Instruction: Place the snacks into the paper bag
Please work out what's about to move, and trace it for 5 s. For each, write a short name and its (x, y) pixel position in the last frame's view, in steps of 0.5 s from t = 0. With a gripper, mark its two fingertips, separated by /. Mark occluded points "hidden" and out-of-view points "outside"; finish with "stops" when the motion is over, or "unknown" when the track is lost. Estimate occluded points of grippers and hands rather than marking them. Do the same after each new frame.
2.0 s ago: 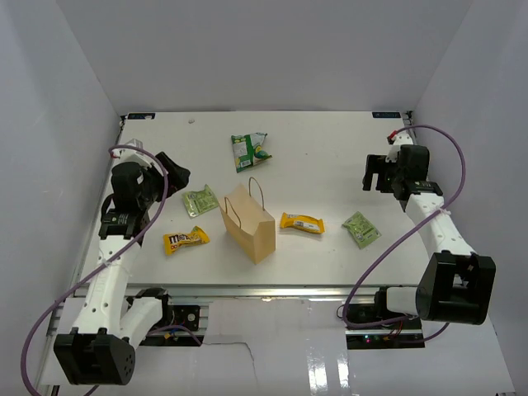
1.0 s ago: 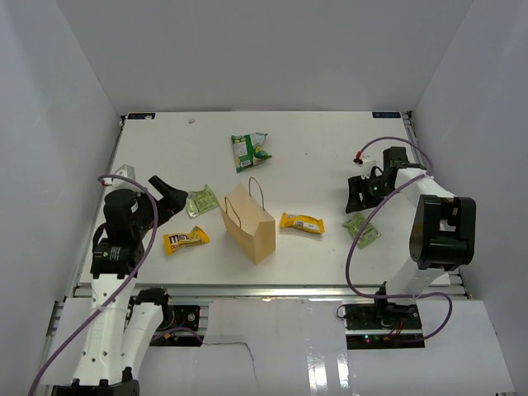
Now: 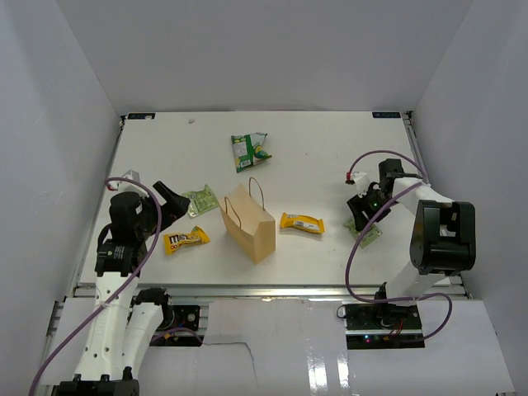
light green snack packet: (361, 229) (353, 223) (306, 203) (254, 196) (237, 173) (231, 186) (233, 199) (248, 223) stops
robot's left gripper: (167, 213)/(187, 199) (168, 214)/(188, 201) (169, 214)/(188, 201) (169, 215)/(188, 200) (169, 216)/(188, 201) (169, 217)/(188, 203) (169, 217)/(188, 203) (172, 216)/(190, 200) (181, 216)/(199, 204) (184, 199)/(197, 192) (197, 199)/(197, 199)
robot's right gripper: (357, 229)/(369, 221) (357, 227)/(361, 224) (303, 202)/(303, 199) (255, 195)/(255, 192) (239, 172)/(241, 169) (236, 182)/(238, 179) (232, 193)/(237, 179) (230, 197)/(237, 168) (283, 179)/(293, 152) (304, 205)/(314, 186) (306, 206)/(317, 188)

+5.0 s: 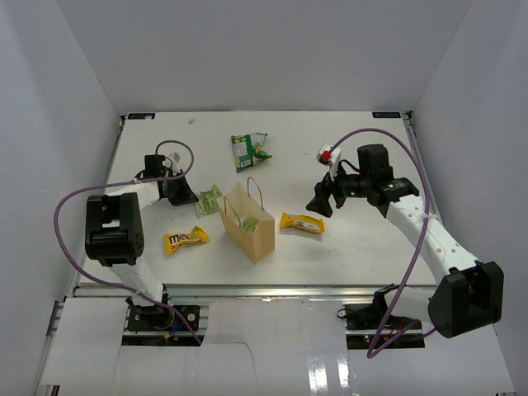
light green snack packet: (207, 201) (197, 189) (199, 175) (205, 168) (218, 179) (224, 186) (228, 188) (227, 194) (227, 195) (228, 195) (233, 194)
robot's left gripper: (197, 199)/(197, 199) (191, 180)/(191, 180) (189, 168)/(189, 168) (193, 165)/(193, 165) (208, 174)/(208, 174) (214, 179)/(214, 179) (216, 180)/(216, 180) (216, 183)/(220, 179) (220, 183)/(222, 180) (223, 189)/(227, 186) (222, 188)/(223, 187)

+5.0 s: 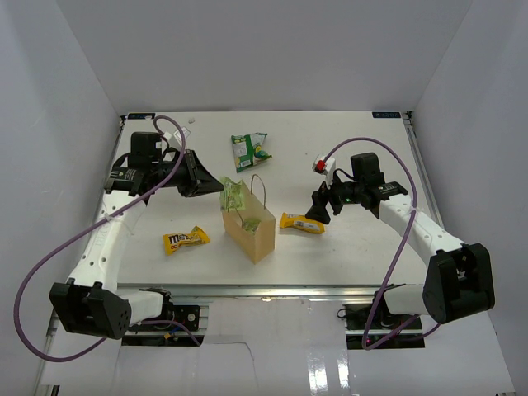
light green snack packet: (251, 224) (254, 226) (254, 226) (254, 226) (255, 227) (254, 228) (256, 229) (262, 232) (260, 233) stops
light green snack packet: (233, 194) (236, 195) (236, 195) (237, 193) (238, 197) (235, 200) (238, 203) (241, 210) (244, 221) (246, 226) (246, 226)
yellow snack bar packet: (302, 224) (302, 224) (302, 224) (302, 224) (302, 224) (302, 224) (302, 224) (302, 224) (302, 224) (302, 222) (305, 209)
robot's left gripper: (222, 188)/(223, 187) (225, 188)/(225, 188) (227, 186)/(227, 186) (227, 182)/(227, 182) (226, 193)/(228, 191) (225, 196)/(229, 192) (228, 195)/(228, 195) (230, 202)/(233, 199) (215, 166)/(228, 158) (163, 206)/(182, 193) (173, 231)/(187, 213)
robot's right gripper: (305, 215)/(315, 198) (305, 216)/(314, 199) (304, 215)/(314, 198) (304, 215)/(314, 198) (304, 214)/(314, 197) (303, 213)/(313, 196) (302, 214)/(312, 197) (301, 214)/(311, 197) (299, 219)/(308, 200) (300, 231)/(306, 212) (303, 219)/(304, 215)

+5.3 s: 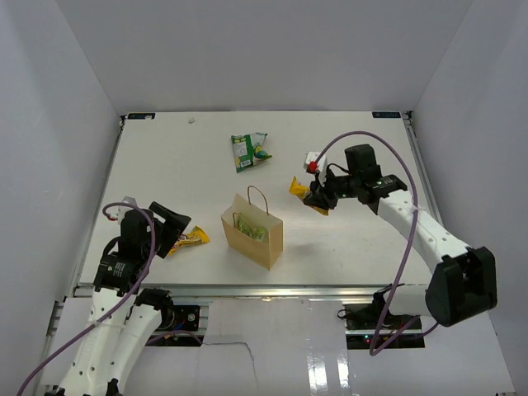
yellow snack bar packet: (309, 196) (285, 188) (263, 202) (253, 197) (252, 223) (252, 229) stops
yellow M&M's packet: (186, 239) (186, 239) (186, 239) (186, 239) (186, 239) (186, 239) (186, 239) (185, 235) (190, 208) (203, 168) (226, 172)
robot's left gripper: (175, 236)/(188, 218) (175, 238)/(186, 219) (175, 238)/(186, 219) (175, 240)/(186, 221) (175, 240)/(186, 221) (179, 248)/(189, 229) (183, 252)/(189, 230) (181, 240)/(182, 235) (186, 197)/(189, 194) (206, 166)/(209, 169) (229, 171)/(232, 175)
robot's right gripper: (303, 202)/(305, 197) (276, 195)/(275, 189) (247, 218)/(247, 212) (246, 202)/(248, 196) (243, 213)/(248, 199) (250, 219)/(252, 192) (291, 194)/(299, 169) (301, 198)/(310, 177) (303, 197)/(313, 177) stops

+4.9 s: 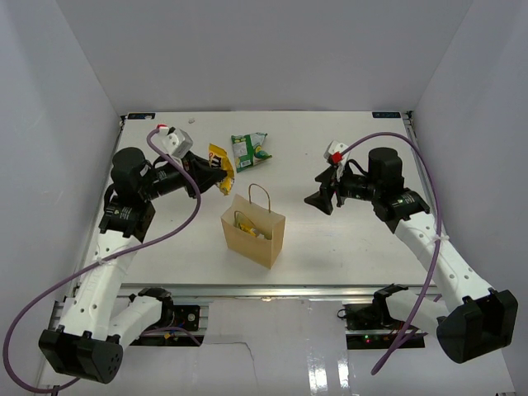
yellow M&M's packet: (221, 169) (237, 177) (244, 183) (253, 229) stops
dark green chip bag: (250, 151) (250, 151) (250, 151) (250, 151) (250, 151) (250, 151) (250, 150) (270, 136) (276, 129) (262, 155) (250, 183)
robot's left gripper: (223, 168)/(226, 172) (238, 177)/(241, 182) (246, 183)/(249, 188) (243, 180)/(249, 190) (214, 166)/(231, 175) (184, 187)/(203, 183) (187, 194)/(206, 188) (187, 195)/(205, 188) (194, 196)/(212, 190) (193, 201)/(209, 196) (192, 201)/(208, 197)
robot's right gripper: (304, 199)/(315, 179) (305, 200)/(315, 181) (305, 200)/(315, 181) (304, 200)/(315, 182) (289, 173)/(304, 161) (256, 151)/(273, 148) (250, 151)/(260, 150) (264, 142)/(265, 142) (287, 120)/(288, 119) (263, 161)/(263, 159) (256, 191)/(257, 188)

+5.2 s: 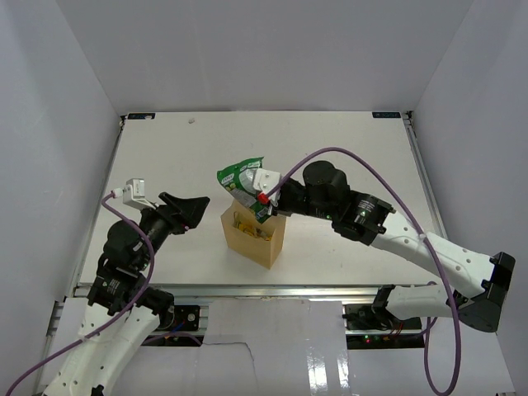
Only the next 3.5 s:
dark green chip bag: (248, 188) (246, 191) (247, 200) (248, 207) (247, 214) (252, 223) stops
robot's left gripper: (192, 201)/(208, 197) (192, 204)/(208, 200) (190, 207)/(206, 202) (190, 208)/(205, 203) (190, 208)/(205, 204) (190, 208)/(205, 204) (190, 208)/(206, 203) (171, 193)/(193, 188)
robot's right gripper: (255, 194)/(256, 192) (254, 200)/(254, 198) (259, 208)/(259, 206) (262, 215)/(262, 213) (262, 223)/(261, 221) (264, 235)/(258, 210) (277, 173)/(289, 138) (332, 181)/(356, 172)

